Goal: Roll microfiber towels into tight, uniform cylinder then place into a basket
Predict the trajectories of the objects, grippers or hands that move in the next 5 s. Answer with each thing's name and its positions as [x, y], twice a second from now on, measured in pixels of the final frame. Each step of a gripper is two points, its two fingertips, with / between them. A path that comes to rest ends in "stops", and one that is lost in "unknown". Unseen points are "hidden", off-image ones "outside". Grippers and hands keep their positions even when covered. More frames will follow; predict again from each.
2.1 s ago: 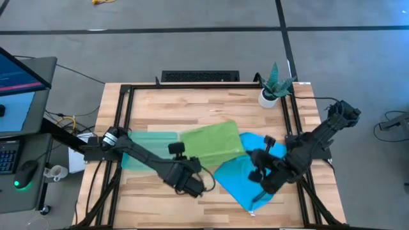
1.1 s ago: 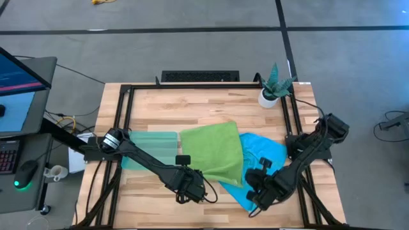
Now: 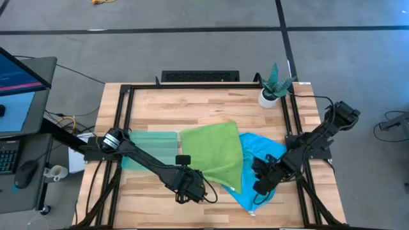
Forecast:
blue microfiber towel: [251, 171] [256, 160] [262, 150] [263, 148] [265, 143] [266, 141] [266, 140] stops
robot's right gripper: [255, 176]/[255, 176] [260, 157]/[261, 156] [271, 137]/[272, 136] [248, 146]/[248, 146] [257, 139]/[257, 139] [270, 126]/[270, 126] [255, 141]/[255, 141] [259, 140]/[260, 140] [263, 136]/[263, 135] [248, 159]/[248, 158] [240, 176]/[241, 172]

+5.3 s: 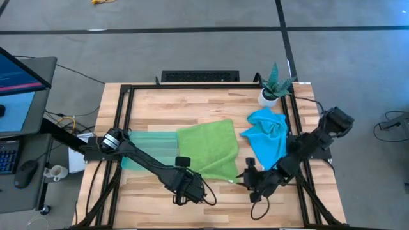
green microfiber towel: [209, 151] [209, 151] [209, 152] [212, 156] [215, 163] [217, 167] [217, 163] [217, 161] stops
robot's left gripper: [185, 179]/[185, 179] [186, 179]/[186, 179] [186, 179]/[186, 179] [186, 180]/[186, 180] [185, 185]/[185, 185] [183, 180]/[183, 180] [189, 163]/[189, 163] [192, 155]/[192, 155] [192, 152]/[192, 152] stops
robot's right gripper: [237, 184]/[236, 177] [235, 185]/[234, 178] [237, 184]/[236, 183] [242, 188]/[242, 188] [248, 202]/[248, 202] [250, 202]/[250, 202] [249, 176]/[249, 175] [247, 164]/[247, 163] [245, 158]/[245, 158] [245, 155]/[245, 155] [244, 155]/[244, 155]

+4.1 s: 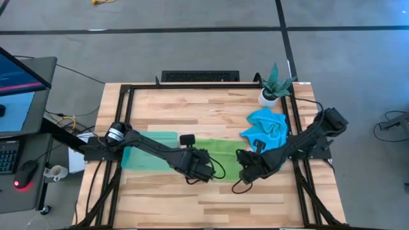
robot's left gripper: [193, 152]/[193, 152] [193, 149]/[193, 149] [193, 149]/[193, 150] [196, 152]/[196, 152] [196, 149]/[197, 153] [193, 148]/[194, 155] [197, 153]/[197, 159] [214, 158]/[214, 165] [218, 156]/[218, 163] [215, 148]/[214, 154] [216, 148]/[213, 153]
robot's right gripper: [245, 157]/[245, 157] [245, 156]/[245, 155] [244, 154]/[244, 154] [244, 153]/[244, 152] [243, 153]/[244, 152] [242, 152]/[242, 151] [242, 151]/[245, 145] [249, 151]/[251, 146] [254, 153]/[256, 150] [253, 149]/[255, 147] [253, 149]/[255, 147]

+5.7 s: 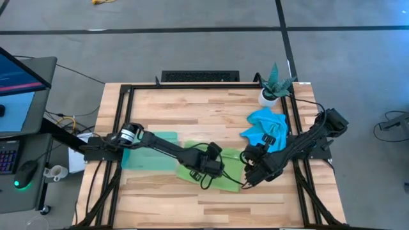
green microfiber towel: [210, 166] [210, 166] [217, 158] [217, 151] [217, 151] [216, 150] [215, 150] [210, 152] [207, 154] stops
robot's left gripper: [212, 159]/[209, 163] [192, 165]/[190, 170] [201, 146]/[198, 151] [209, 138]/[207, 144] [222, 159]/[223, 165] [220, 165]/[219, 171] [209, 166]/[207, 172] [198, 170]/[196, 176] [198, 178]/[196, 184] [196, 177]/[194, 183] [192, 183]/[191, 190]
robot's right gripper: [252, 148]/[254, 146] [251, 148]/[253, 145] [250, 148]/[252, 146] [250, 148]/[252, 146] [250, 149]/[251, 146] [249, 149]/[251, 146] [249, 148]/[250, 146] [247, 147]/[248, 144] [239, 151]/[240, 148] [237, 158]/[238, 155] [228, 179]/[227, 176]

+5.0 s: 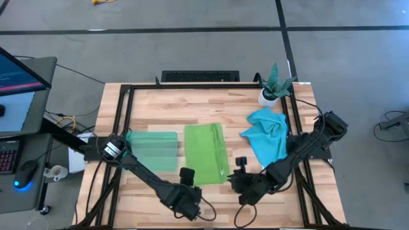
robot's left gripper: [192, 183]/[191, 190] [192, 182]/[191, 189] [192, 182]/[192, 188] [193, 180]/[192, 187] [191, 177]/[191, 183] [192, 177]/[191, 183] [192, 177]/[191, 183] [195, 179]/[195, 183] [196, 173]/[196, 181] [194, 171]/[194, 178] [196, 174]/[196, 174]
robot's right gripper: [228, 179]/[227, 176] [223, 178]/[222, 174] [221, 184]/[219, 177] [222, 185]/[220, 178] [222, 184]/[220, 177] [221, 179]/[220, 176] [220, 174]/[220, 174] [220, 176]/[220, 176] [220, 176]/[220, 176] stops

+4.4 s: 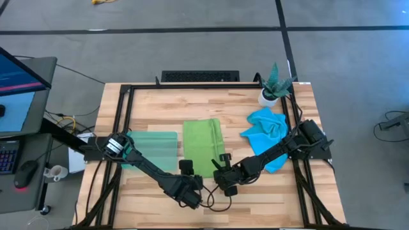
green microfiber towel: [204, 149] [208, 150] [213, 153] [211, 156] [212, 167] stops
robot's left gripper: [194, 171]/[194, 178] [196, 174]/[196, 175] [199, 178]/[199, 178] [199, 181]/[199, 181] [198, 188]/[198, 188] [196, 179]/[196, 179] [196, 164]/[196, 164] [199, 163]/[199, 163] [199, 162]/[199, 163] [198, 161]/[198, 165] [198, 164]/[199, 169]
robot's right gripper: [220, 176]/[220, 176] [221, 178]/[221, 178] [225, 182]/[225, 182] [227, 182]/[227, 182] [229, 193]/[229, 193] [228, 185]/[228, 185] [227, 167]/[227, 167] [227, 163]/[227, 163] [226, 162]/[226, 161] stops

